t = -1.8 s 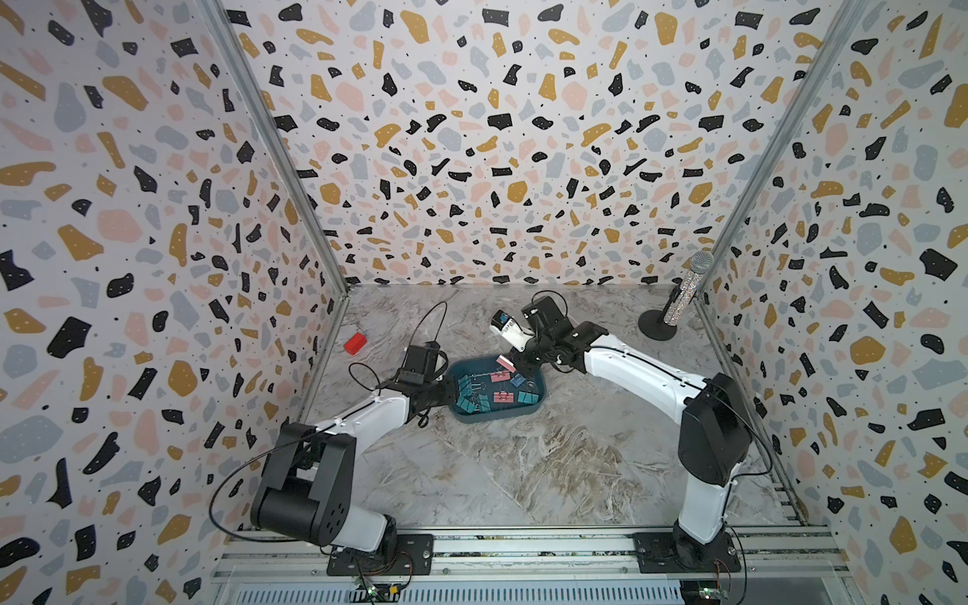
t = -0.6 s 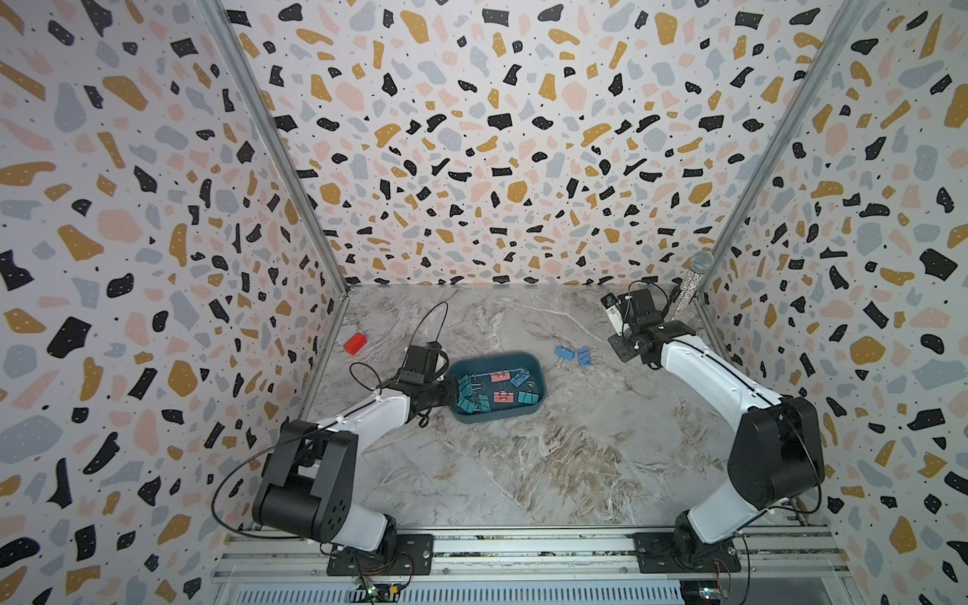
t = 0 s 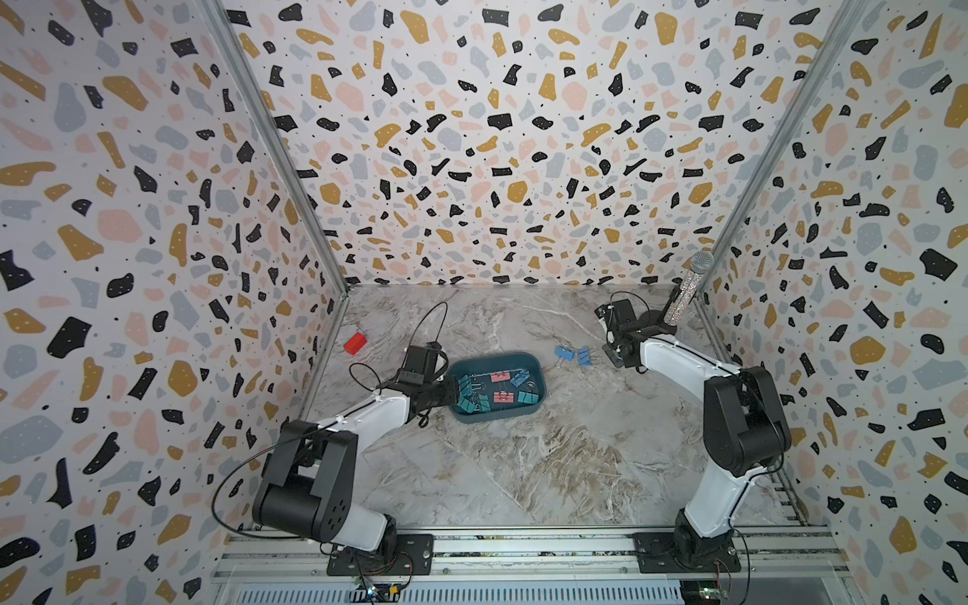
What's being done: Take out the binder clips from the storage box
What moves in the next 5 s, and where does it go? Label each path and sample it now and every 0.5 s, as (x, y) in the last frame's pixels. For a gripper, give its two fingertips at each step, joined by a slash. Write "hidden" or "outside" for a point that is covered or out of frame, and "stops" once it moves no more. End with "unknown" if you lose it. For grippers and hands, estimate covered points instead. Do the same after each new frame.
robot's right gripper: (628, 346)/(630, 345) (625, 348)/(626, 347) (623, 345)/(624, 344) (623, 347)/(624, 346) (621, 346)/(623, 345) (615, 349)/(623, 345) (615, 341)/(625, 336) (585, 339)/(597, 333) (524, 381)/(531, 369) (505, 389)/(509, 375) (501, 384)/(504, 371)

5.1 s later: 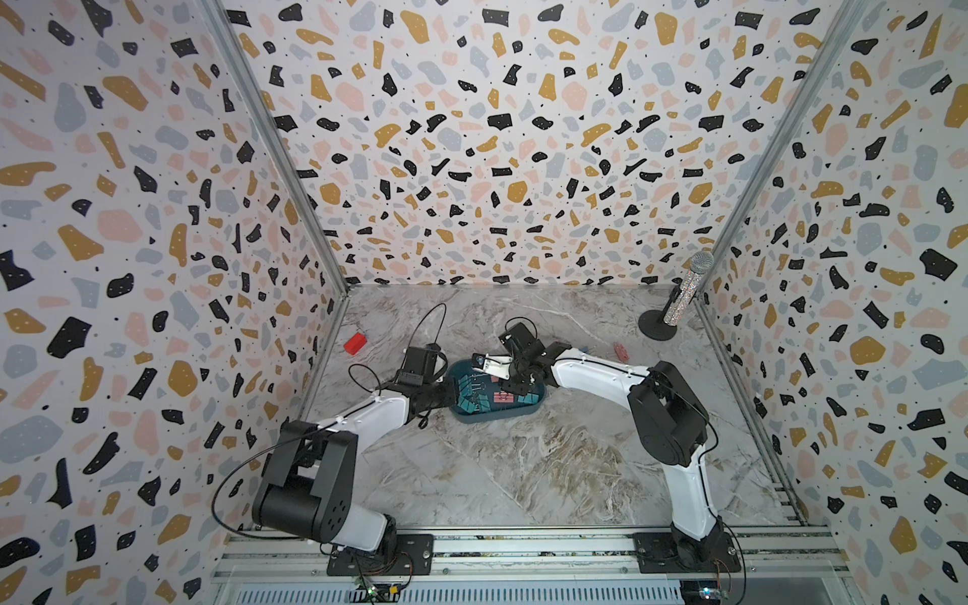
robot's right gripper: (500, 383)/(503, 370) (499, 382)/(501, 372) (497, 373)/(497, 371) (504, 364)/(504, 363) (552, 342)/(553, 341) (622, 356)/(623, 355) (630, 365)/(631, 364) stops

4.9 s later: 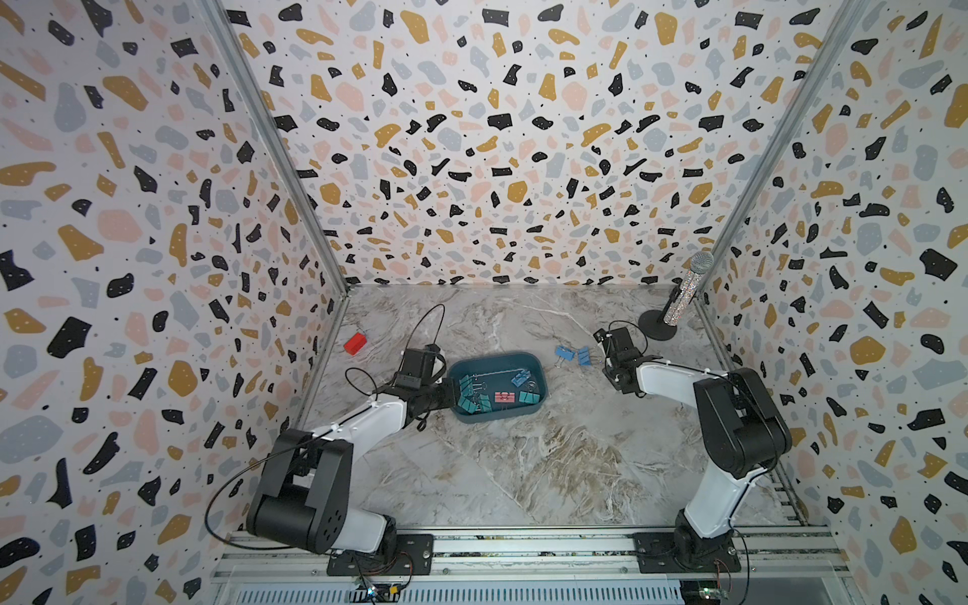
robot's right gripper: (629, 366)/(631, 365) (628, 366)/(631, 364) (625, 369)/(632, 365) (616, 349)/(629, 342) (538, 375)/(546, 364) (492, 387)/(498, 377) (477, 391)/(482, 381) (471, 394)/(475, 385) stops

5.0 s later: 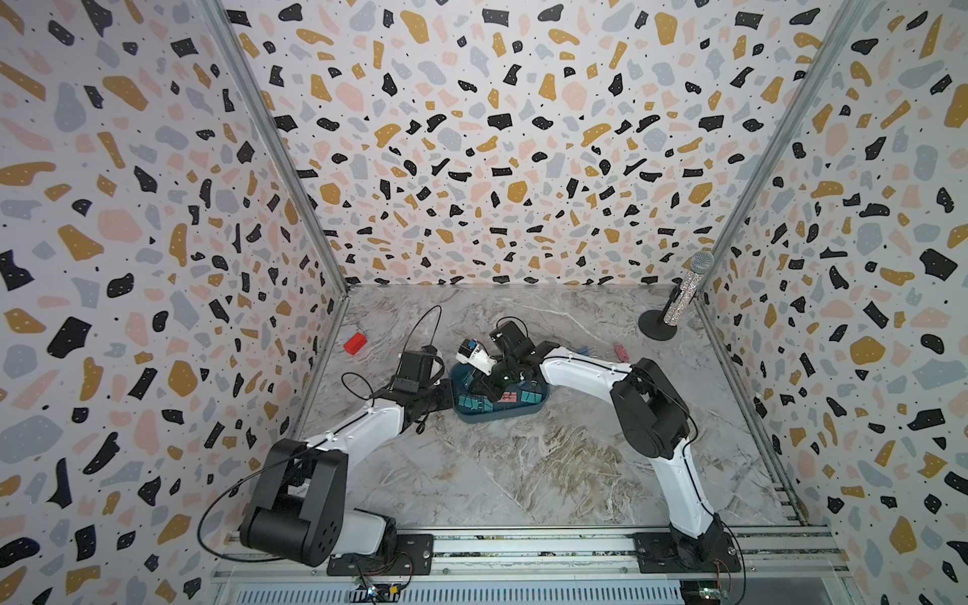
teal binder clip: (470, 401) (473, 386) (495, 374) (532, 354) (554, 361) (563, 358) (561, 371) (560, 376) stops
robot's right gripper: (469, 391)/(470, 390) (474, 375)/(475, 374) (497, 364)/(498, 363) (537, 344)/(537, 344) (559, 351)/(560, 351) (567, 350)/(568, 350) (567, 364)/(568, 364) (566, 368)/(567, 368) (565, 368)/(566, 368) (566, 369)/(569, 369) (565, 372)/(574, 372)

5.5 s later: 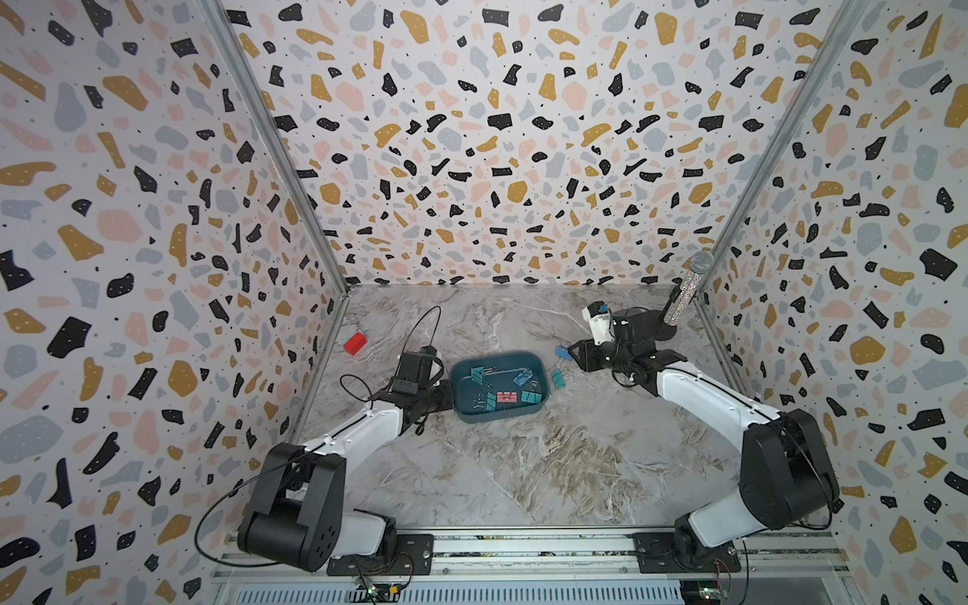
teal binder clip: (476, 374) (476, 374) (476, 374) (476, 374) (476, 374) (476, 374) (476, 374) (477, 371) (489, 361) (527, 365) (566, 370)
robot's right gripper: (568, 350)/(579, 348) (518, 371)/(526, 364) (496, 385)/(503, 377) (492, 388)/(499, 380) (489, 388)/(496, 380) (489, 392)/(495, 385) (487, 386)/(489, 383) (489, 385)/(490, 384) (497, 364)/(498, 363) (554, 344)/(555, 344) (581, 379)/(582, 379)

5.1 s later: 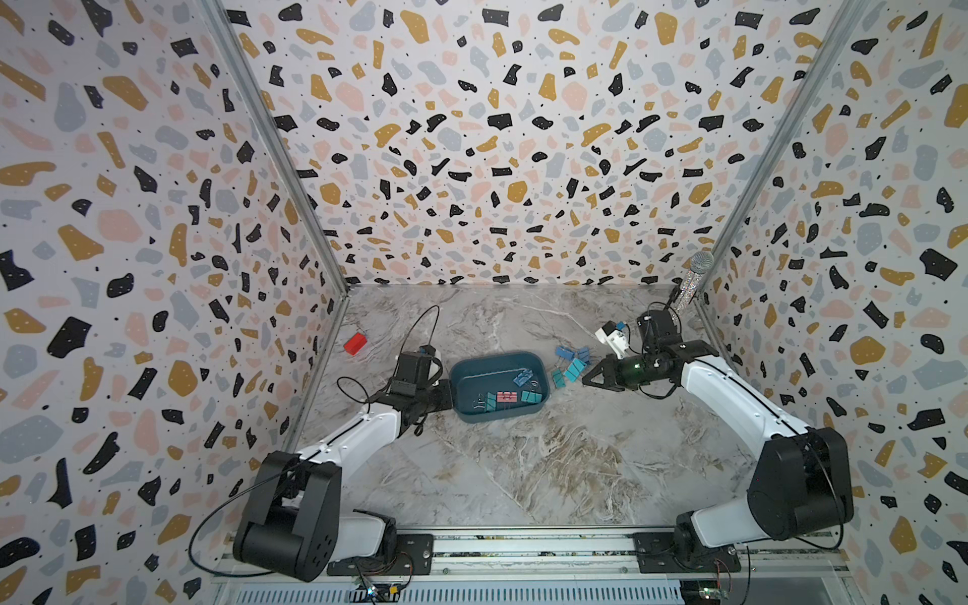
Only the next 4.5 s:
teal binder clip: (573, 371) (569, 380) (566, 388) (564, 393) (564, 396) stops
robot's right gripper: (582, 381)/(583, 382) (578, 389)/(579, 389) (575, 396)/(576, 397) (572, 400)/(573, 401) (571, 401)/(572, 402) (572, 400)/(572, 402) (572, 397)/(574, 401) (572, 395)/(575, 401) (591, 377)/(595, 383) (581, 358)/(587, 361)

